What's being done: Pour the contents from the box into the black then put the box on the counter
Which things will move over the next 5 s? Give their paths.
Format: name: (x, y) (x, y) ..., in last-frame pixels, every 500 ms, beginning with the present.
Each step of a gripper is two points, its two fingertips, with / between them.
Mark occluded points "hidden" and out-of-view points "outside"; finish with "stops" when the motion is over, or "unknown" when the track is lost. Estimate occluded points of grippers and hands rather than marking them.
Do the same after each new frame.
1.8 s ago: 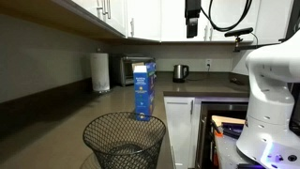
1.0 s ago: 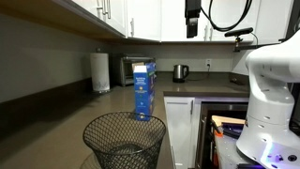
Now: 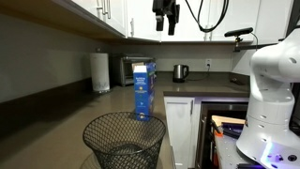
gripper: (171, 35)/(160, 32) (161, 40)/(145, 38) (164, 45)/(147, 45) (166, 53)/(150, 53) (165, 60)/(150, 61) (160, 67)/(146, 66) (159, 73)/(145, 73) (161, 80)/(148, 81) (162, 83)/(148, 85) (162, 84)/(148, 86) (160, 93)/(146, 96)

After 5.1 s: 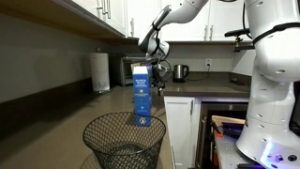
gripper: (159, 96)/(144, 99) (155, 97)/(141, 98) (158, 94)/(143, 97) (156, 98)/(141, 101) (154, 97)/(139, 99) (157, 100)/(141, 103) (158, 102)/(142, 105) (156, 103)/(140, 105) (156, 102)/(140, 105) (155, 101)/(139, 103) (153, 99)/(139, 102)

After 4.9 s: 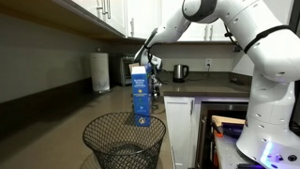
blue cereal box: (141, 94) (141, 94) (141, 94) (141, 94) (142, 95) (145, 96) (148, 96) (149, 95) (148, 92) (148, 90) (151, 89)
gripper: (154, 100)/(139, 102) (153, 99)/(138, 101) (152, 100)/(140, 102) (152, 101)/(140, 103) (152, 101)/(141, 103) (156, 101)/(145, 104) (157, 101)/(148, 103) (158, 99)/(148, 101) (158, 96)/(147, 98) (158, 96)/(147, 98) (159, 94)/(148, 96)

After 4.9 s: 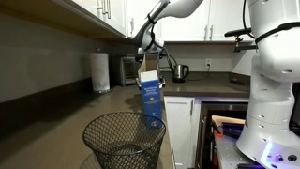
blue cereal box: (151, 90) (150, 87) (149, 86) (149, 82) (148, 77) (150, 71) (149, 70) (146, 71) stops
gripper: (159, 95)/(148, 96) (158, 92)/(148, 94) (158, 92)/(147, 93) (156, 88)/(146, 90) (156, 83)/(145, 84) (159, 76)/(148, 78) (159, 72)/(147, 73) (155, 72)/(143, 74) (152, 70)/(142, 71) (153, 66)/(141, 67) (151, 65)/(139, 66)

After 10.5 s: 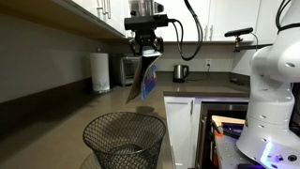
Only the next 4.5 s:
blue cereal box: (145, 74) (145, 74) (145, 74) (145, 75) (145, 77) (145, 81) (148, 80) (151, 82) (150, 84) (150, 86)
gripper: (152, 62)/(144, 63) (152, 62)/(144, 63) (152, 62)/(144, 63) (152, 62)/(144, 63) (150, 65)/(144, 65) (148, 66)/(141, 67) (146, 63)/(138, 63) (148, 61)/(140, 62) (147, 62)/(138, 62) (145, 62)/(136, 63)

